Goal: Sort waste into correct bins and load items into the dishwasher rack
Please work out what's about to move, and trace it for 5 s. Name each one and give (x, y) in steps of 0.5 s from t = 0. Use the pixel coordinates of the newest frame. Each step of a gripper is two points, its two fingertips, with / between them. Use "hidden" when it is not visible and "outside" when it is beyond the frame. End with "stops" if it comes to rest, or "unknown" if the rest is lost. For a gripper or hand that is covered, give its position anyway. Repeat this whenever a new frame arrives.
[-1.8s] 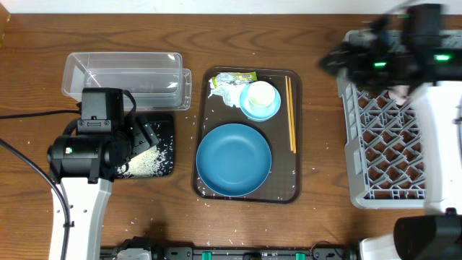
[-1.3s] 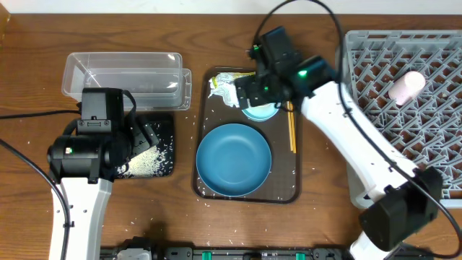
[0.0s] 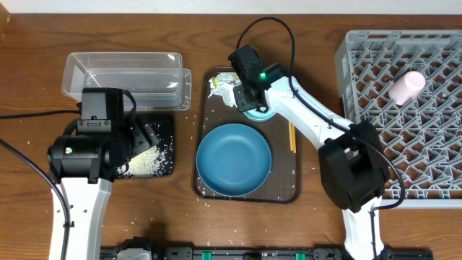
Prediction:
white cup: hidden (274, 72) (399, 50) (450, 53) (448, 69) (441, 74) (445, 88) (446, 101) stops
right gripper: (252, 107)/(268, 89) (261, 79)/(280, 65) (399, 48)/(401, 36) (456, 49)/(461, 42) (455, 66)/(461, 61) (445, 74)/(453, 68) outside outside (413, 72)/(398, 48) (288, 121)/(282, 101) (238, 156)/(238, 141)

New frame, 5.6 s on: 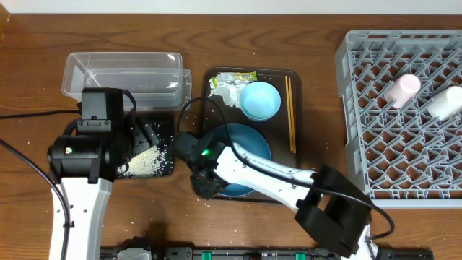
large blue plate: (233, 160) (242, 164) (256, 140) (339, 90) (415, 76) (431, 102) (409, 110) (411, 114) (422, 121) (427, 123) (427, 123)
right gripper: (209, 191)/(215, 181) (214, 191)/(218, 185) (221, 150)/(225, 146) (314, 82)/(318, 77) (401, 60)/(405, 55) (428, 88)/(432, 83) (415, 97)/(418, 93) (417, 104)/(420, 100) (427, 114)/(430, 109) (436, 122)/(439, 113) (445, 115)/(450, 104)

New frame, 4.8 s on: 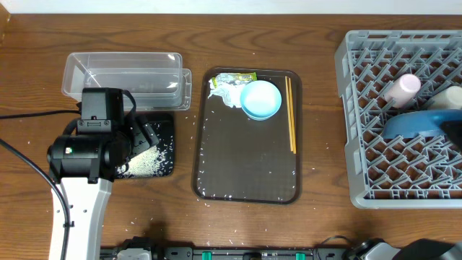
large blue plate: (427, 123) (427, 123) (427, 141) (425, 157) (422, 164) stops
small light blue bowl: (261, 100) (261, 100) (261, 100) (261, 100) (261, 100) (261, 100) (262, 102) (267, 110) (273, 118) (266, 113) (263, 110)
right gripper: (440, 126)/(443, 111) (452, 99)/(459, 94) (443, 113)/(450, 109) (436, 123)/(444, 120) (412, 113)/(418, 109) (321, 90)/(321, 79) (250, 104)/(247, 86) (252, 116)/(254, 104) (255, 128)/(260, 122) (330, 74)/(333, 66) (318, 76)/(317, 67)

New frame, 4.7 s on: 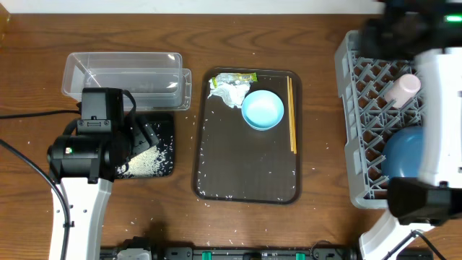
small light blue bowl: (263, 110) (263, 110) (263, 110) (263, 110) (267, 115) (278, 130) (289, 100) (362, 83) (461, 77) hidden hidden
right gripper: (361, 51)/(363, 40) (296, 89)/(294, 80) (272, 111)/(272, 101) (262, 126)/(267, 114) (257, 138)/(265, 127) (262, 145)/(268, 140) (272, 111)/(277, 106) outside outside outside outside

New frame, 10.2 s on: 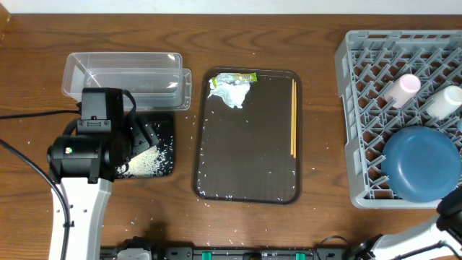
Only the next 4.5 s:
right gripper: outside (446, 112)/(458, 95) (322, 75)/(321, 68) (298, 86)/(295, 78) (273, 97)/(268, 88) (269, 100)/(263, 90) stops

